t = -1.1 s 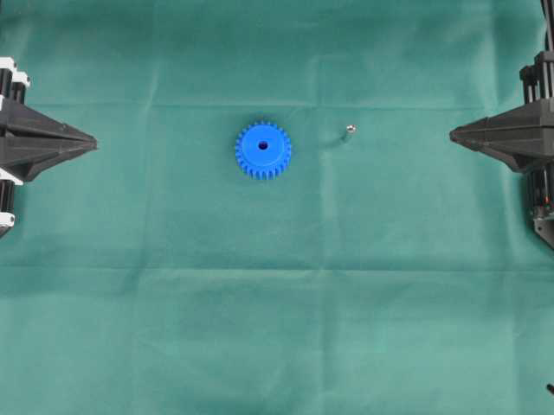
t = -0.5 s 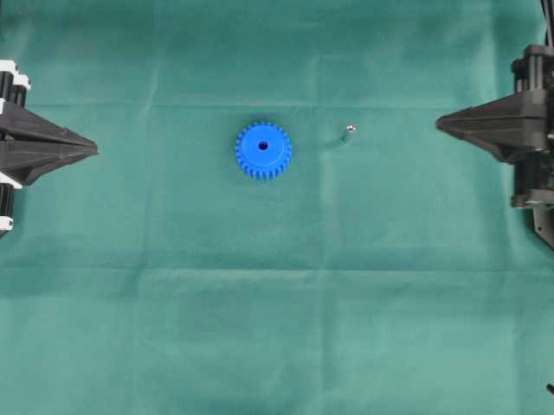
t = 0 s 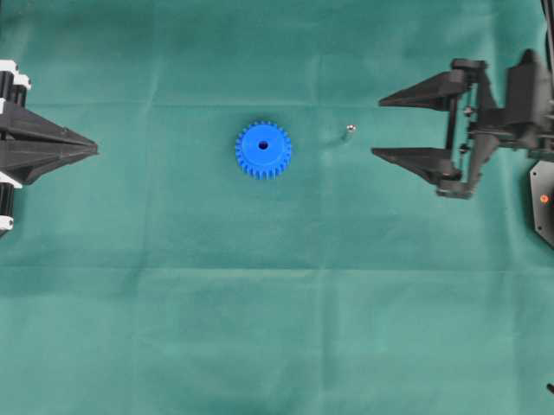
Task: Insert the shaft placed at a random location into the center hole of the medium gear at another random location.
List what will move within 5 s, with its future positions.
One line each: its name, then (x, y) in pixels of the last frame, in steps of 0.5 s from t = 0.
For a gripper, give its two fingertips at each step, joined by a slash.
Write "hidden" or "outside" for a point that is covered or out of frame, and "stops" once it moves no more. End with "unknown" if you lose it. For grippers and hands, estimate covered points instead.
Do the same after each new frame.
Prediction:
small metal shaft: (349, 133) (349, 133) (349, 133) (349, 133) (347, 125) (348, 118) (334, 123) (290, 130) (266, 132) (264, 136) (263, 141)
robot's right gripper: (369, 152)/(376, 97) (348, 154)/(357, 106) (338, 153)/(349, 109) (342, 132)/(345, 123) (342, 129)/(344, 122) (344, 116)/(346, 108) (337, 118)/(339, 111) (276, 129)/(278, 121) (255, 130)/(256, 122) (255, 137)/(256, 130) (254, 141)/(255, 133)

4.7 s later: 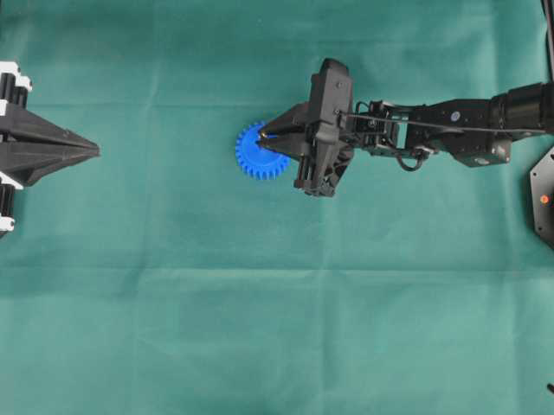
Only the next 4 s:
robot's right gripper: (254, 140)/(255, 132) (254, 143)/(255, 136) (251, 145)/(253, 138) (252, 146)/(254, 138) (249, 167)/(257, 121) (248, 150)/(256, 98) (260, 154)/(268, 102) (323, 155)/(329, 101) (375, 153)/(381, 96)

